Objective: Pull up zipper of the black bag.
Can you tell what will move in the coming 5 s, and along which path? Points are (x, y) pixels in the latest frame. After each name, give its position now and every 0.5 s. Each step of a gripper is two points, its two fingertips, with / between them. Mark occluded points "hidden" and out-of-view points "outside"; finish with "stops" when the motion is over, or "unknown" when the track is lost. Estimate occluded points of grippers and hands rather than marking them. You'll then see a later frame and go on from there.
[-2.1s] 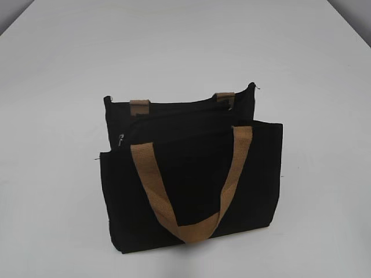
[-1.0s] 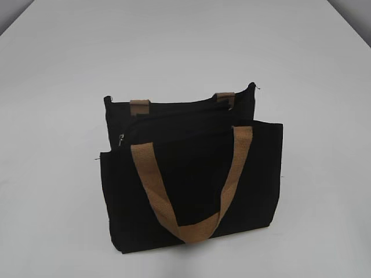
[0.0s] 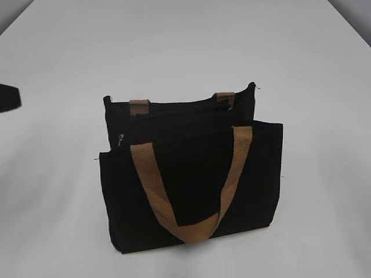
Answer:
black tote bag with brown handles: (191, 171) (191, 171) (191, 171) (192, 171) (195, 173) (194, 174) (193, 174) (193, 175) (190, 177) (187, 178) (185, 179)
metal zipper pull with ring: (121, 141) (121, 141) (121, 141) (121, 142) (122, 147) (114, 153) (107, 158) (99, 152) (104, 144) (109, 142) (113, 143)
robot's left gripper: outside/(20, 100) (65, 156)/(87, 159) (55, 172)/(81, 173) (99, 176)/(120, 186) (113, 176)/(134, 187) (131, 173)/(133, 174) (98, 184)/(98, 185) (81, 155)/(81, 155) (74, 135)/(74, 135) (78, 123)/(78, 123) (84, 105)/(84, 105)
robot's right gripper: outside (368, 96)/outside (281, 79)/(299, 69) (249, 81)/(264, 68) (249, 81)/(264, 68) (236, 83)/(251, 69) (151, 124)/(160, 100) (105, 166)/(112, 138) (100, 175)/(109, 145) (113, 160)/(128, 137) (118, 153)/(121, 149)

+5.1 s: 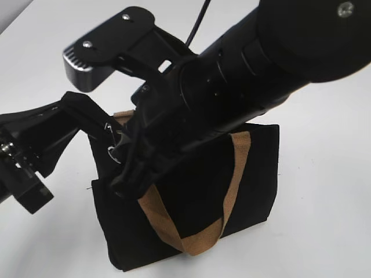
metal zipper pull with ring: (114, 143) (150, 133) (199, 118) (241, 107) (229, 115) stops
robot's left gripper: (84, 105)/(84, 105) (80, 119)/(80, 119) (71, 135)/(71, 135) (65, 136)/(65, 136) (99, 153)/(123, 161) outside outside stops
robot's right gripper: (122, 154)/(122, 154) (161, 129)/(161, 129) (216, 113)/(216, 113) (274, 95)/(274, 95) (324, 119)/(358, 105) outside outside stops

